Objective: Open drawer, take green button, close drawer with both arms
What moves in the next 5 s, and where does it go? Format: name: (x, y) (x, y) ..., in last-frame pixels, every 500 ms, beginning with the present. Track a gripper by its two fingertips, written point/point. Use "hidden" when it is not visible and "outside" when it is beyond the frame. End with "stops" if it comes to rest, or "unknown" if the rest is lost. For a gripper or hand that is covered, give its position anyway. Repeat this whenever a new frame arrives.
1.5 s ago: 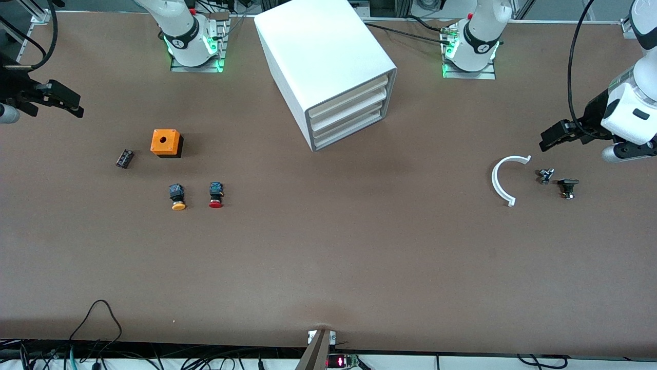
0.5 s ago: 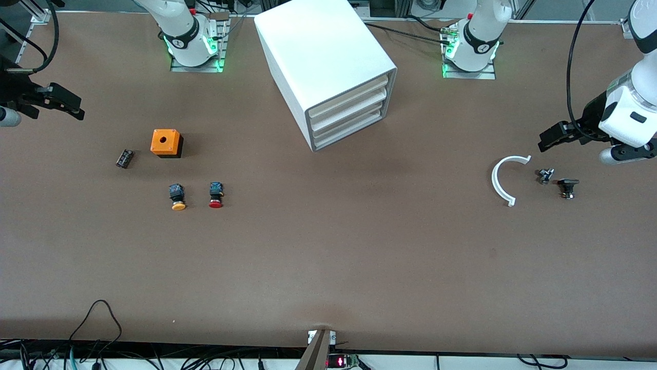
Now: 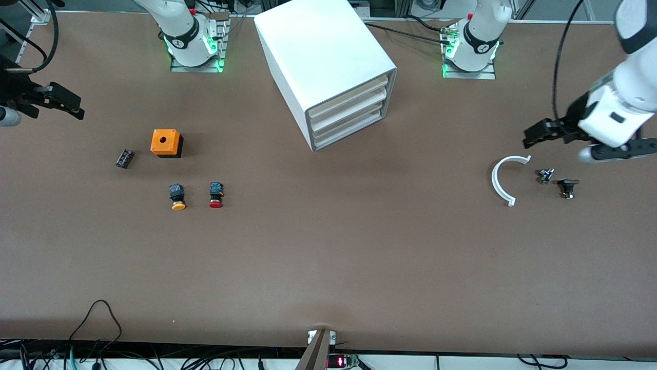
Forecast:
white bottom drawer: (332, 101) (332, 101) (332, 101) (332, 101) (332, 101) (332, 101) (332, 101) (332, 101) (333, 102) (348, 120) (364, 142)
green push button: hidden hidden hidden hidden hidden hidden hidden hidden hidden (356, 137) (371, 159)
robot's left gripper: (525, 145)/(561, 141) (443, 146)/(475, 149) (388, 138)/(412, 141) (362, 118)/(385, 123) (357, 114)/(380, 120) (357, 115)/(378, 123) (355, 114)/(373, 125) (357, 112)/(373, 127) (359, 116)/(366, 123) (377, 141)/(380, 144) (395, 166)/(400, 170)
robot's right gripper: (39, 114)/(80, 116) (39, 113)/(81, 115) (41, 112)/(83, 113) (44, 114)/(85, 115) (65, 129)/(103, 130) (80, 134)/(117, 133) (95, 141)/(129, 137) (100, 151)/(135, 145) (111, 163)/(146, 156) (139, 177)/(175, 166) (179, 191)/(212, 171)

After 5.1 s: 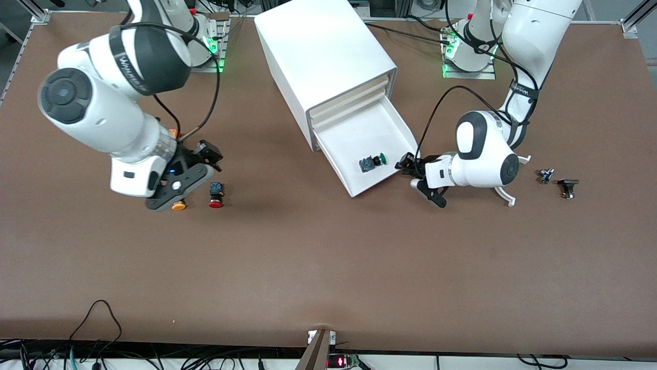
robot's left gripper: (396, 166)/(402, 171) (409, 179)/(428, 194) (488, 166)/(517, 186) (554, 135)/(594, 148) (542, 136)/(582, 139) stops
robot's right gripper: (186, 191)/(218, 169) (270, 180)/(285, 148) (330, 173)/(331, 143) (353, 166)/(348, 140) (363, 175)/(357, 149) (368, 174)/(361, 150) (369, 175)/(363, 151) (370, 176)/(365, 155) (369, 173)/(366, 159) (370, 172)/(367, 161) (378, 167)/(378, 156)

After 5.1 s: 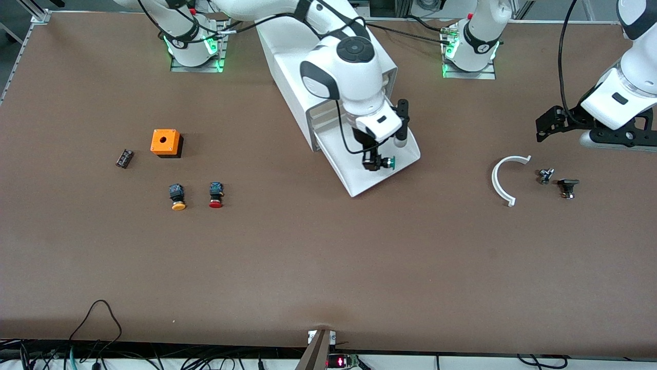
white bottom drawer: (365, 145) (365, 145) (365, 145) (365, 145) (365, 145) (365, 145) (365, 145) (365, 145) (365, 145) (365, 145) (355, 131)
green push button: (382, 162) (325, 193) (276, 203) (244, 197) stops
robot's left gripper: (539, 139)/(580, 141) (534, 138)/(575, 141) (533, 137)/(574, 139) (533, 137)/(574, 139) (533, 136)/(574, 139) (533, 137)/(575, 140) (528, 146)/(569, 149) (481, 176)/(517, 176) (424, 203)/(454, 197) (396, 196)/(421, 187) (375, 182)/(397, 172)
robot's right gripper: (372, 171)/(374, 159) (309, 201)/(319, 191) (253, 207)/(267, 203) (238, 193)/(250, 193) (236, 192)/(249, 192) (217, 191)/(247, 193) (172, 193)/(206, 200) (92, 183)/(132, 187) (17, 140)/(61, 142) (31, 120)/(72, 124) (30, 117)/(71, 121)

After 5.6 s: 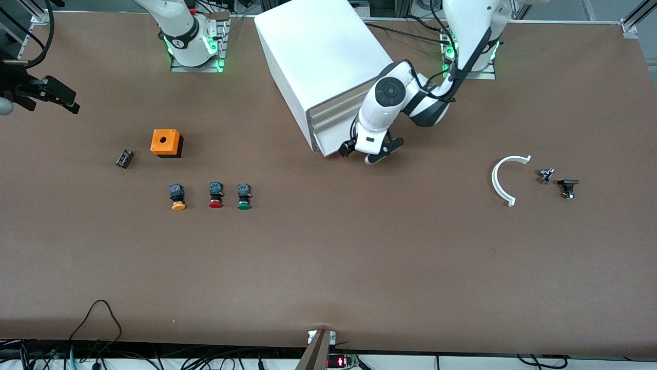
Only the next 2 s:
robot's left gripper: (345, 154)/(366, 141) (339, 140)/(360, 128) (362, 167)/(383, 154) (442, 175)/(472, 170) (524, 133)/(565, 133)

